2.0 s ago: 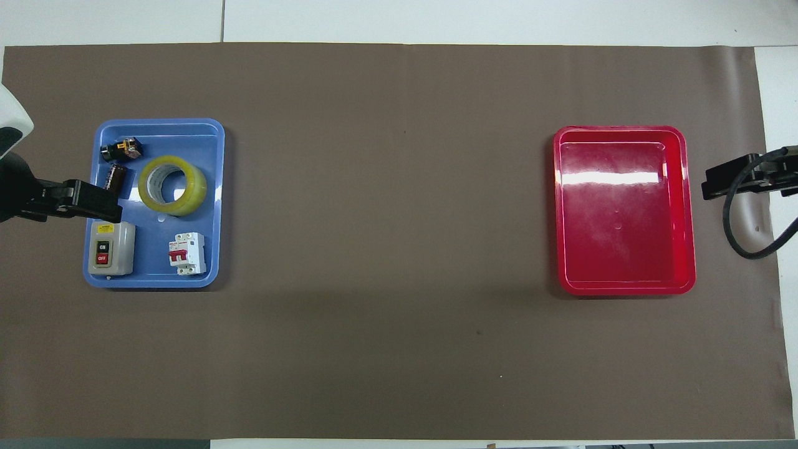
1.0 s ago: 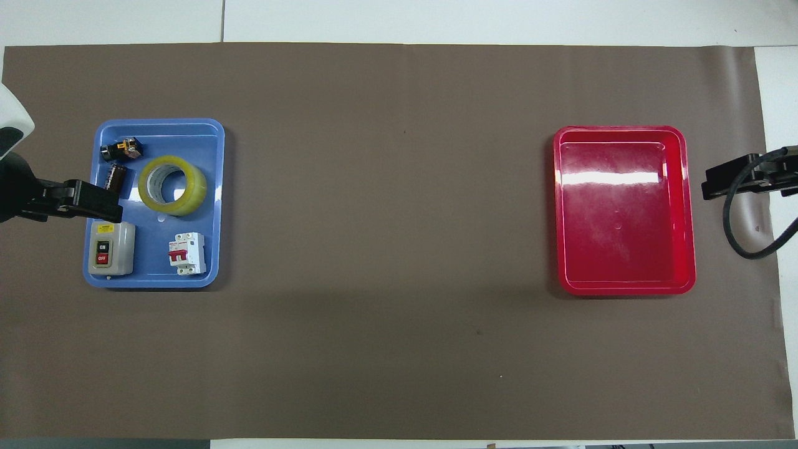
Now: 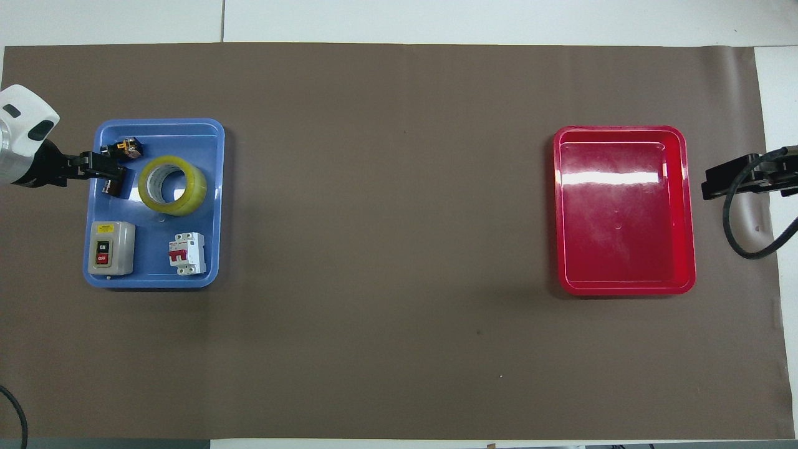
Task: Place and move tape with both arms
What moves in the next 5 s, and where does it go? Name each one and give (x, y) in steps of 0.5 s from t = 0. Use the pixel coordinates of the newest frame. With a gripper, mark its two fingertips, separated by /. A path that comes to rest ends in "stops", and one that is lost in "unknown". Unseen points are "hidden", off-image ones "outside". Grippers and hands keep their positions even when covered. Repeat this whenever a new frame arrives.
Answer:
yellow tape roll: (172, 186) (172, 186) (172, 186) (175, 184) (217, 152) (340, 174) (385, 198) (378, 198) stops
robot's left gripper: (109, 172)/(58, 178) (141, 171)/(96, 179) (158, 181)/(120, 188) (154, 188)/(144, 190) (178, 154)/(166, 158) (348, 180)/(338, 185) (367, 204)/(358, 209) (323, 158)/(288, 180) (127, 168)/(64, 187) (110, 211)/(43, 217) (115, 213)/(48, 217)
robot's right gripper: (784, 186)/(710, 190) (784, 186)/(710, 190) (784, 186)/(710, 190) (784, 186)/(710, 190) (784, 186)/(710, 190) (784, 186)/(710, 190) (784, 187)/(710, 190) (747, 179)/(676, 186) (546, 162)/(488, 167) (435, 180)/(388, 181) (430, 185)/(387, 190)

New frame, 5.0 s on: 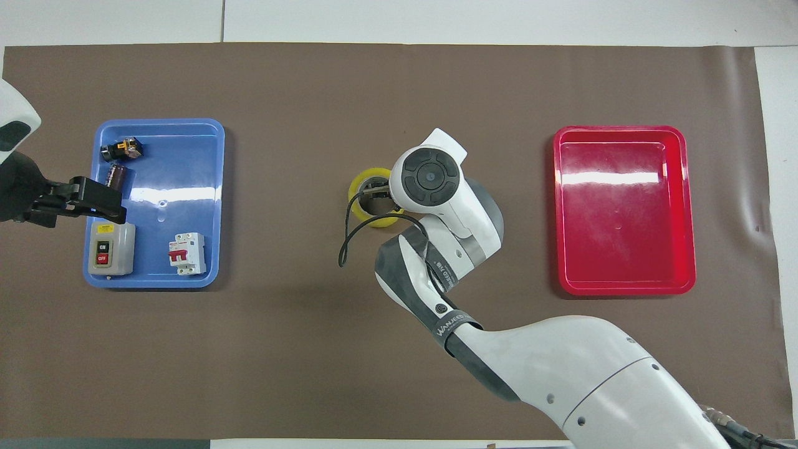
yellow tape roll: (377, 197) (381, 197) (439, 182) (558, 175) (622, 202) (628, 212) stops
robot's left gripper: (115, 213)/(48, 218) (116, 210)/(49, 213) (101, 211)/(31, 215) (93, 218)/(24, 223) (93, 215)/(24, 220) (99, 211)/(31, 215) (102, 206)/(35, 211) (113, 207)/(46, 210) (110, 206)/(42, 209) (101, 206)/(31, 209) (101, 206)/(31, 209)
robot's right gripper: (430, 185)/(388, 190) (413, 189)/(398, 193) (453, 172)/(443, 174) (605, 170)/(593, 173) (652, 199)/(642, 202) (652, 204)/(642, 207) (650, 198)/(638, 202) (683, 181)/(635, 187) (776, 179)/(705, 181) outside/(736, 200) outside/(731, 208)

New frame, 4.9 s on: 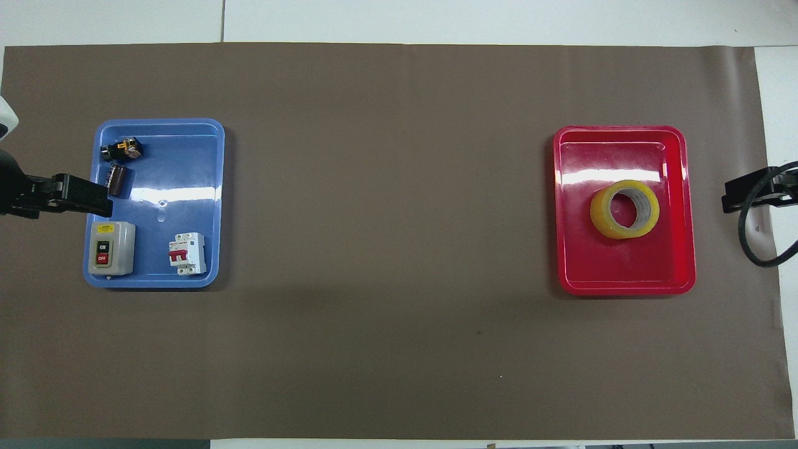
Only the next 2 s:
robot's left gripper: (101, 206)/(31, 209) (101, 206)/(31, 209) (101, 206)/(31, 209) (93, 206)/(21, 209) (80, 208)/(6, 212)

